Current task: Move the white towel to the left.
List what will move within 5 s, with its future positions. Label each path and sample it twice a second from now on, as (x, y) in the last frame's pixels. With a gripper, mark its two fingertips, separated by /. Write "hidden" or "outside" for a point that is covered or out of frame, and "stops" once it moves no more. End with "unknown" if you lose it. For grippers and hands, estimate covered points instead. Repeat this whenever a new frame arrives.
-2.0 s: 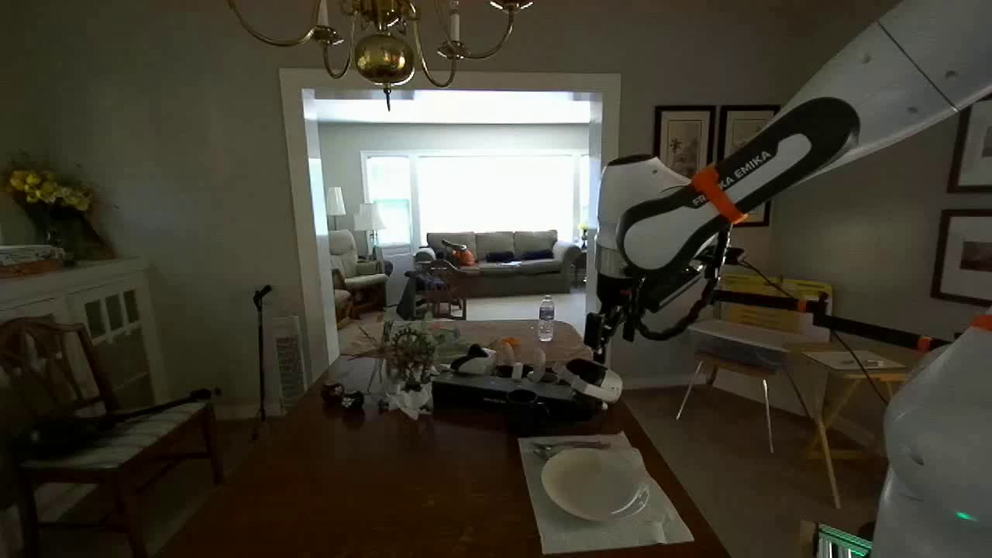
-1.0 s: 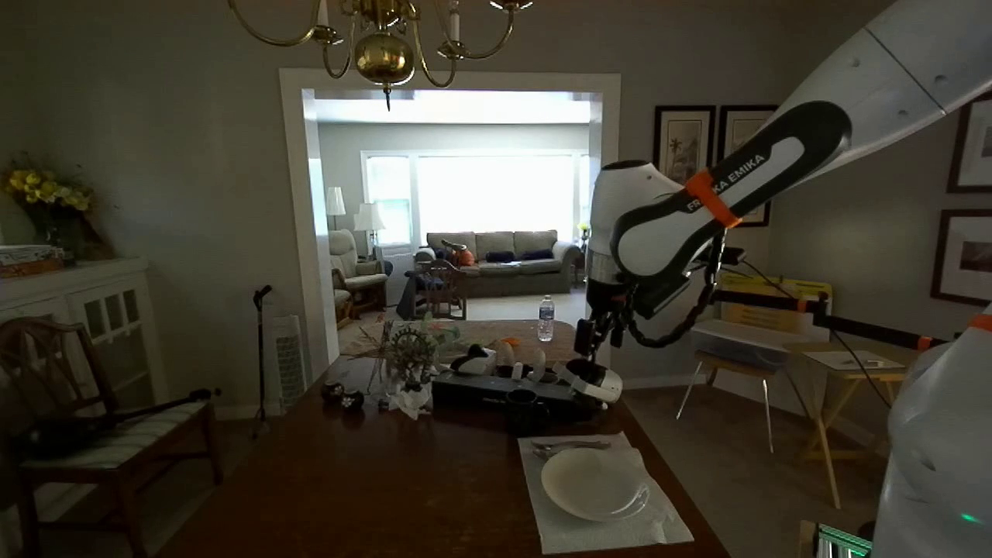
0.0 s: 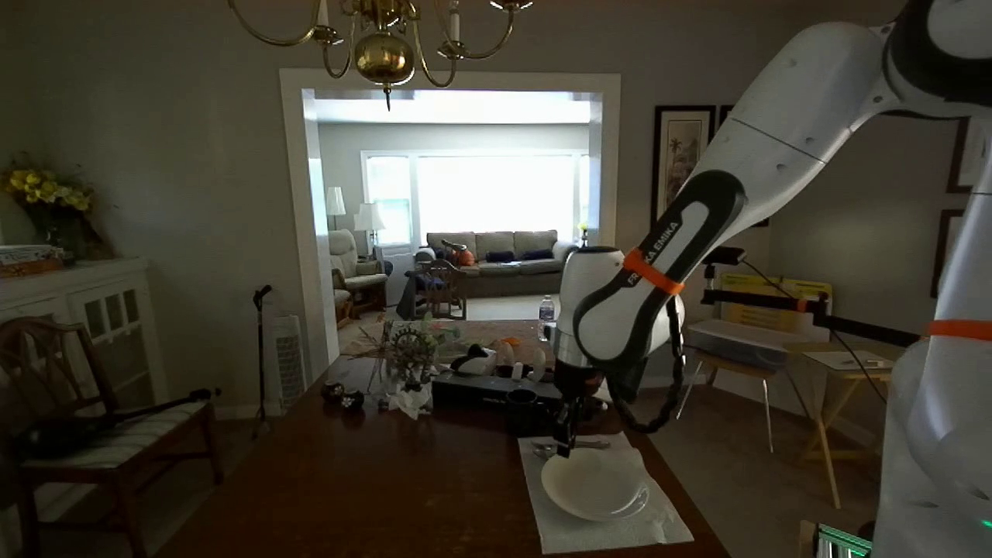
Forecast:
gripper: (569, 446)/(564, 455) (564, 456)/(564, 456) (567, 493)/(566, 494) (570, 519)/(570, 520) (569, 527)/(569, 527) (568, 526)/(568, 526) (557, 529)/(557, 529) (539, 543)/(539, 544) (507, 547)/(506, 547) (537, 535)/(536, 535) (544, 536)/(543, 537)

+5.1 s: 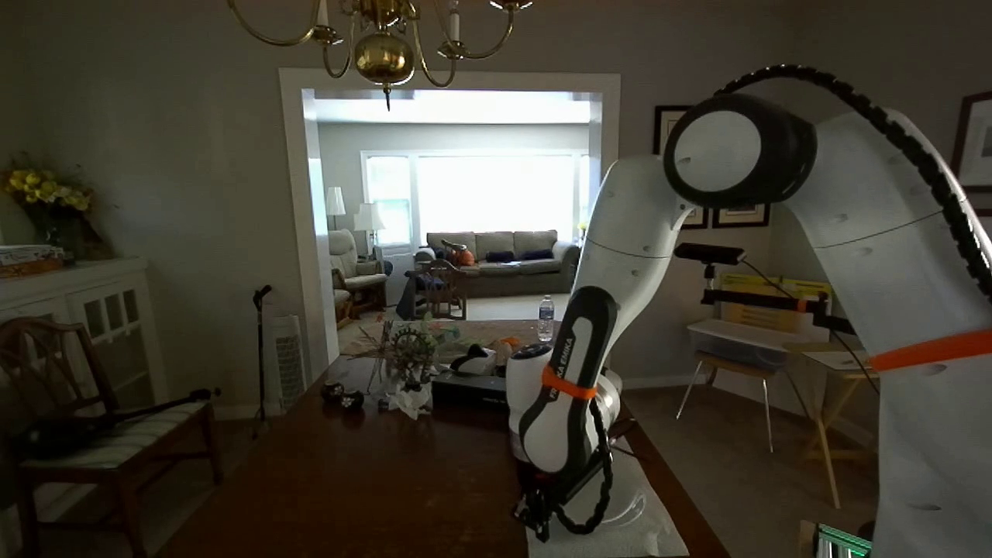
white towel: (594, 502) (592, 503) (583, 508) (568, 513) (558, 514) (552, 515) stops
white plate: (591, 491) (589, 493) (580, 500) (567, 509) (560, 511) stops
gripper: (543, 537)/(543, 538) (543, 539)/(543, 540) (525, 547)/(524, 548) (502, 556)/(502, 556) (489, 551)/(489, 551) (477, 548)/(476, 548) (457, 544)/(456, 545) (471, 534)/(471, 534) (498, 540)/(498, 540) (507, 554)/(506, 555) (501, 554)/(500, 554)

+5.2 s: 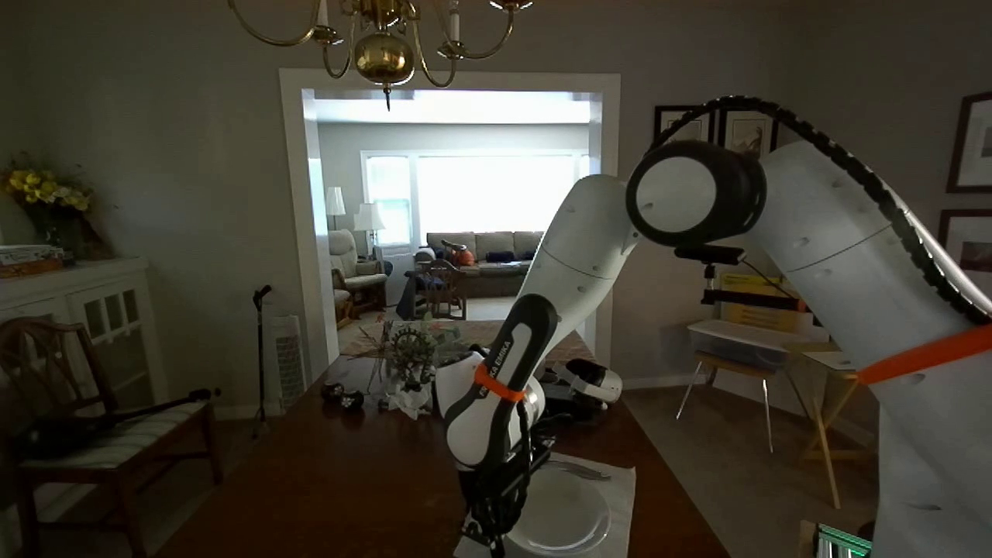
white towel: (549, 516) (545, 514) (542, 512) (538, 512) (533, 512) stops
white plate: (553, 513) (548, 511) (543, 508) (539, 508) (532, 510) (526, 511) stops
gripper: (500, 554)/(500, 554) (493, 546)/(492, 546) (482, 538)/(481, 539) (468, 533)/(467, 534) (458, 533)/(458, 533) (448, 532)/(447, 532) (447, 531)/(446, 531) (448, 522)/(447, 522) stops

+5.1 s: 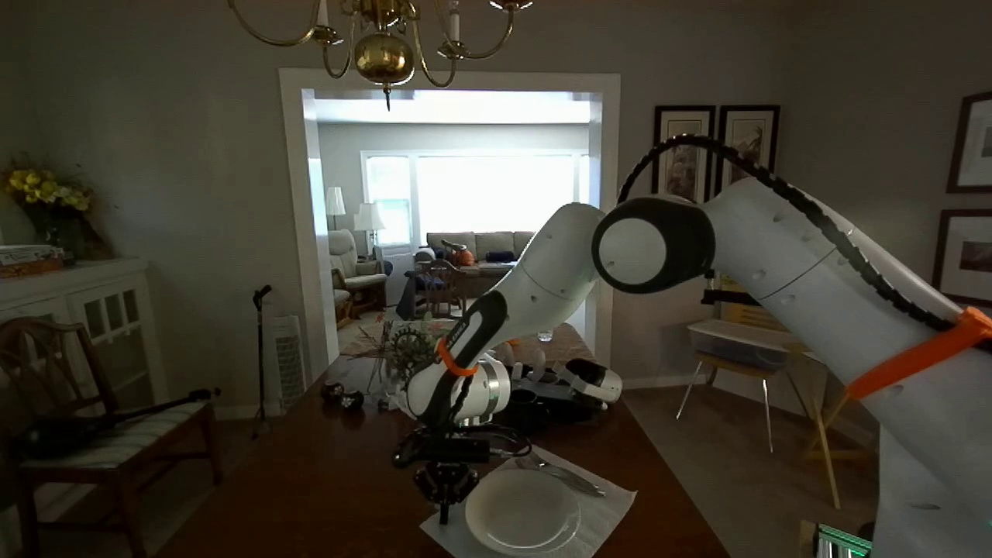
white towel: (527, 513) (526, 513) (518, 510) (510, 506) stops
white plate: (524, 512) (521, 510) (510, 505) (500, 501) (496, 497) stops
gripper: (447, 520)/(446, 520) (445, 518)/(445, 518) (439, 506)/(439, 506) (436, 491)/(435, 491) (441, 481)/(440, 480) (448, 472)/(448, 472) (435, 474)/(434, 474) (416, 452)/(415, 451) (436, 432)/(436, 432) (489, 459)/(488, 459) (565, 479)/(564, 479)

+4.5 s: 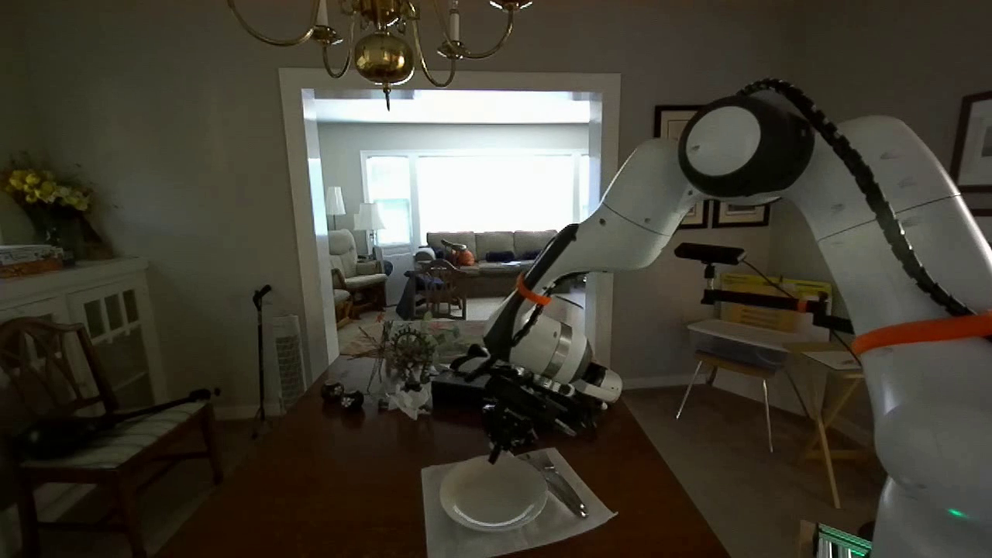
gripper: (494, 462)/(493, 462) (568, 480)/(567, 479) (575, 486)/(574, 486) (592, 516)/(591, 516) (601, 514)/(600, 513) (596, 517)/(596, 517) (594, 520)/(593, 520) (593, 521)/(593, 521) (590, 528)/(590, 528) (597, 538)/(596, 538) (602, 543)/(601, 542)

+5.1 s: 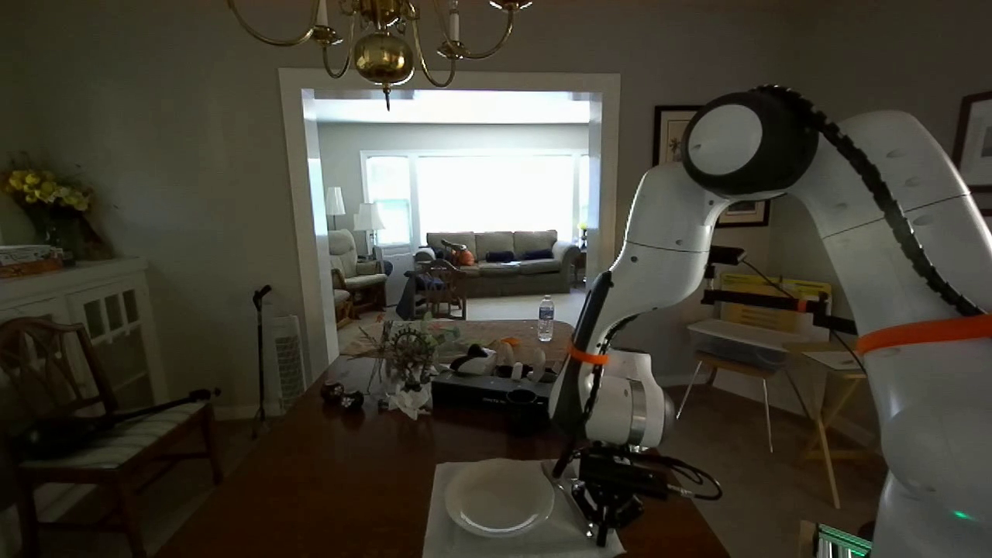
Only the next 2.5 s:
gripper: (602, 543)/(601, 543) (608, 547)/(598, 545) (610, 544)/(572, 534) (607, 522)/(558, 509) (631, 483)/(582, 475) (624, 407)/(582, 414)

